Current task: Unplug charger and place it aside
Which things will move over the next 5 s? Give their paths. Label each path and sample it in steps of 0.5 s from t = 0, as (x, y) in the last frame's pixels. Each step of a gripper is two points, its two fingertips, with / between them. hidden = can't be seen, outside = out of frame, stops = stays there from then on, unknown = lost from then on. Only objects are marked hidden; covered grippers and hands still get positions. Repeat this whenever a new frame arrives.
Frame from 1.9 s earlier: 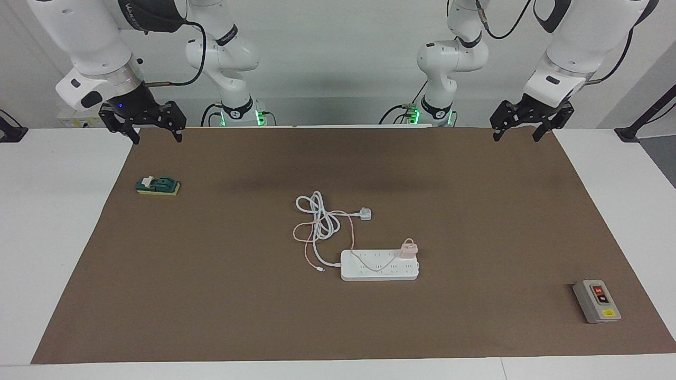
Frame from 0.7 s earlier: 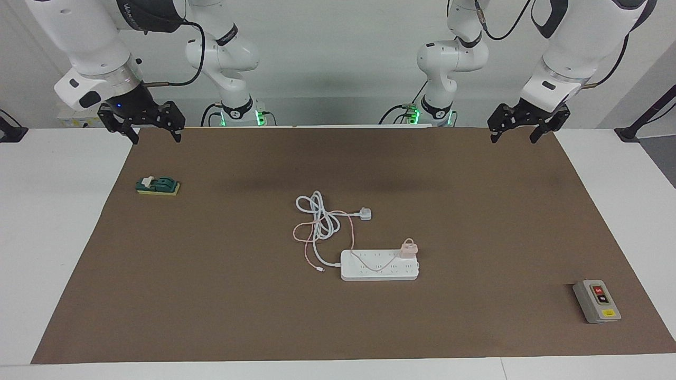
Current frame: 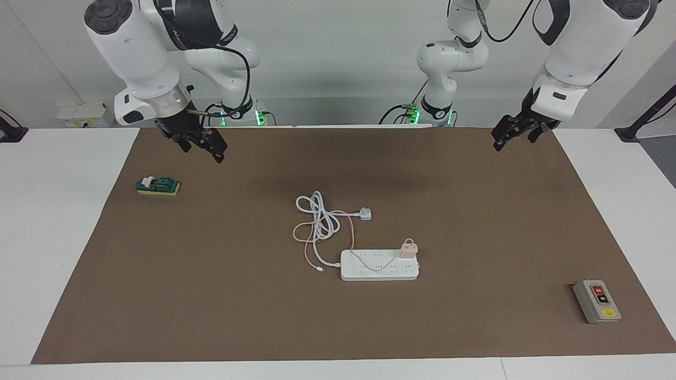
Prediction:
robot's left gripper: (500, 148)/(531, 140) (472, 199)/(488, 176) (465, 241)/(465, 212) (448, 263)/(441, 233) (427, 268)/(421, 239) (421, 267)/(416, 239) (421, 267)/(416, 239) (421, 267)/(416, 241) (420, 267)/(416, 242) (418, 266)/(414, 242) (413, 264)/(410, 244)
robot's right gripper: (190, 150)/(220, 160) (241, 177)/(262, 194) (293, 200)/(303, 225) (325, 231)/(328, 260) (345, 249)/(350, 278) (355, 249)/(361, 277) stops

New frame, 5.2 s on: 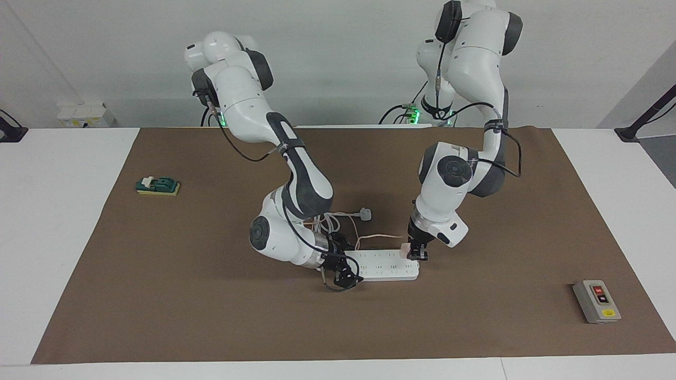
pink charger: (409, 250) (409, 250) (413, 243) (439, 229) (484, 228) (518, 223) (516, 228) (505, 227) (495, 222) stops
robot's left gripper: (412, 259)/(411, 249) (412, 258)/(411, 249) (416, 253)/(415, 244) (444, 237)/(444, 227) (490, 236)/(490, 227) (524, 231)/(526, 223) (528, 224)/(532, 217) (529, 223)/(543, 203) (527, 182)/(552, 170) (518, 134)/(552, 129) (510, 132)/(545, 129)
robot's right gripper: (354, 252)/(360, 279) (354, 252)/(360, 279) (354, 252)/(360, 279) (354, 252)/(360, 279) (353, 252)/(359, 280) (348, 248)/(354, 276) (322, 220)/(329, 250) (284, 192)/(295, 218) (230, 170)/(251, 188) (164, 143)/(200, 147) (135, 118)/(175, 119)

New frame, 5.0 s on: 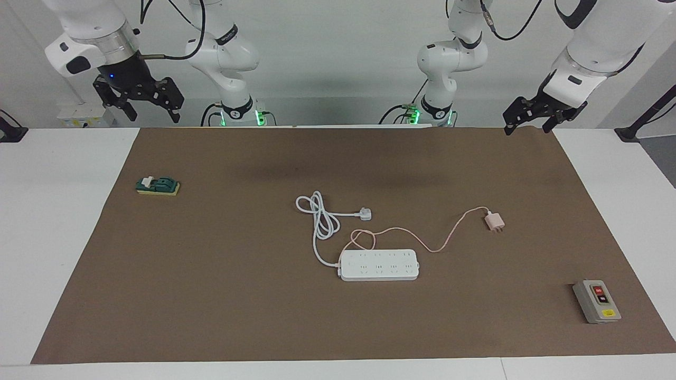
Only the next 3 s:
robot's left gripper: (510, 131)/(545, 128) (508, 124)/(545, 125) (508, 129)/(545, 129) (505, 130)/(542, 132) (503, 142)/(540, 144) (496, 153)/(531, 155) (498, 152)/(533, 153)
robot's right gripper: (136, 118)/(175, 120) (135, 122)/(174, 124) (132, 119)/(172, 120) (136, 120)/(175, 121) (139, 125)/(178, 126) (139, 125)/(178, 126) (144, 129)/(182, 130)

